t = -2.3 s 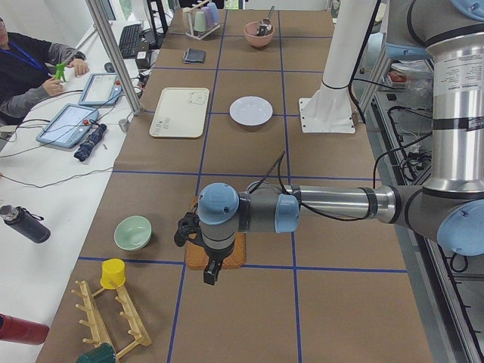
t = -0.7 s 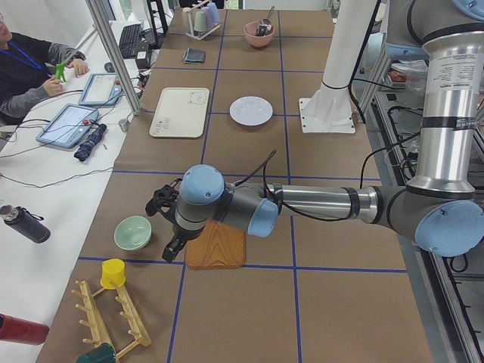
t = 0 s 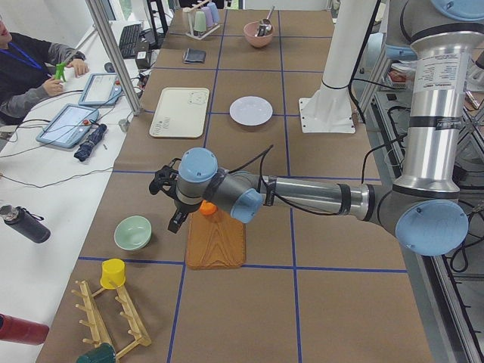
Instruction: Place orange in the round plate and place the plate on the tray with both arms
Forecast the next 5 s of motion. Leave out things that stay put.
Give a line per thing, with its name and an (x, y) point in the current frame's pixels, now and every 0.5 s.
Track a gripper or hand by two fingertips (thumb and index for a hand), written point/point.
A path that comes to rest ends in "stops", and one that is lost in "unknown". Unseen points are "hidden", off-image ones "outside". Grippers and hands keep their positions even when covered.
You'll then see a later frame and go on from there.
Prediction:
orange: (208, 206) (208, 206) (208, 206) (207, 198) (205, 182) (204, 166) (210, 143) (229, 115) (244, 111) (250, 109) (250, 110)
left gripper: (172, 231)/(178, 221) (183, 223)/(189, 213) (194, 214)/(199, 206) (201, 202)/(204, 195) (201, 187)/(203, 179) (201, 172)/(203, 164) (210, 149)/(211, 142) (231, 121)/(231, 115) (247, 116)/(246, 110) (248, 114)/(247, 109) (237, 116)/(237, 109)
right gripper: outside outside outside (232, 29)/(232, 33) (231, 30)/(231, 34) (231, 31)/(231, 35) (230, 33)/(230, 37) (228, 38)/(228, 41) (228, 40)/(229, 44) stops

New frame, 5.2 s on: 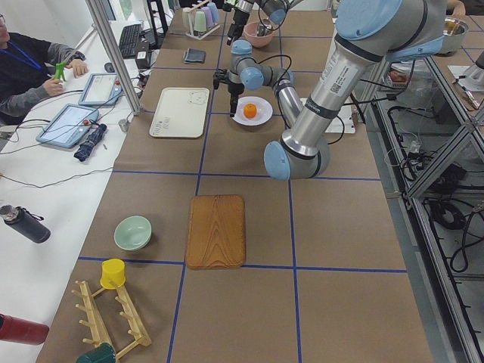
orange: (250, 110) (250, 110) (250, 110) (250, 110) (250, 111) (249, 111) (249, 112) (246, 113) (239, 113) (225, 108) (204, 98)
white round plate: (251, 110) (251, 110) (251, 110) (251, 110) (251, 111) (250, 111) (249, 112) (248, 112) (244, 110) (231, 105) (211, 95)
left gripper: (232, 116)/(233, 110) (202, 152)/(211, 140) (180, 191)/(193, 178) (177, 241)/(186, 229) (174, 275)/(182, 264) (176, 277)/(183, 266) (177, 280)/(185, 268) (180, 282)/(187, 270) (187, 284)/(193, 271) (196, 284)/(201, 271) (208, 283)/(212, 269)
right gripper: (228, 42)/(231, 45) (234, 54)/(240, 57) (242, 66)/(250, 69) (253, 75)/(261, 78) (261, 83)/(267, 87) (261, 90)/(265, 93) (260, 97)/(263, 99) (259, 101)/(261, 103) (254, 95)/(256, 98) (242, 89)/(243, 91) (224, 81)/(225, 84)

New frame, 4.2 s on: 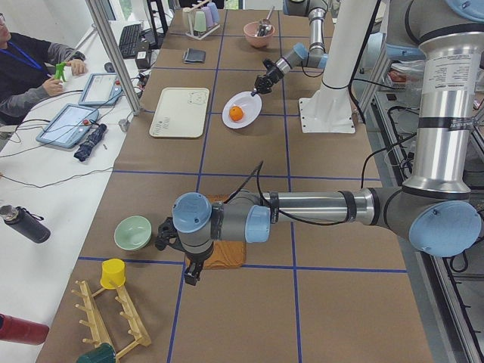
orange: (236, 113) (215, 103) (195, 98) (177, 104) (171, 106) stops
white round plate: (242, 110) (222, 100) (202, 96) (183, 102) (177, 105) stops
left gripper: (190, 284)/(196, 271) (201, 283)/(206, 270) (210, 283)/(213, 269) (210, 282)/(213, 268) (210, 281)/(213, 268) (210, 281)/(213, 267) (210, 279)/(214, 266) (212, 275)/(215, 261) (215, 270)/(216, 257) stops
right gripper: (252, 93)/(253, 95) (233, 85)/(235, 88) (215, 82)/(217, 85) (197, 90)/(198, 93) (193, 93)/(195, 96) (199, 94)/(202, 97) (203, 94)/(206, 97) outside outside outside outside

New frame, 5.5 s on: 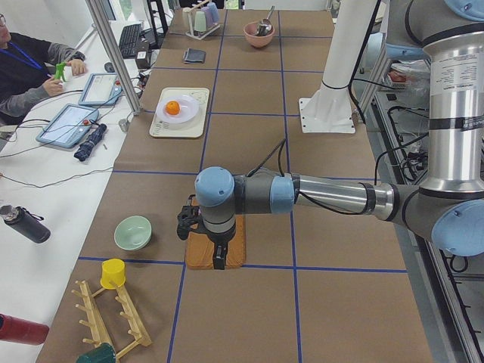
hand on the left: (60, 80)/(64, 85) (60, 80)/(64, 85) (60, 80)/(64, 85) (60, 80)/(64, 85) (60, 79)/(64, 85) (60, 79)/(64, 85) (60, 79)/(64, 85) (52, 74)/(57, 78) (35, 64)/(43, 64) (17, 53)/(30, 51) (16, 52)/(29, 50)

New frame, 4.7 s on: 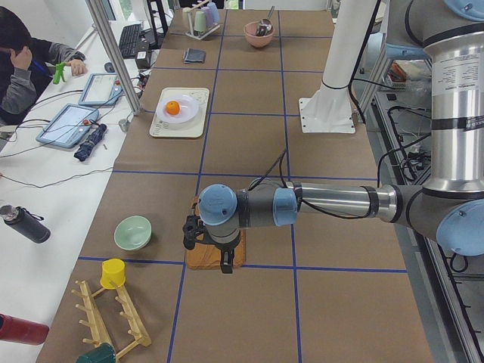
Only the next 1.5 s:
hand on the left: (12, 50)/(26, 47) (18, 53)/(30, 51) (41, 63)/(47, 64) (61, 72)/(63, 76)

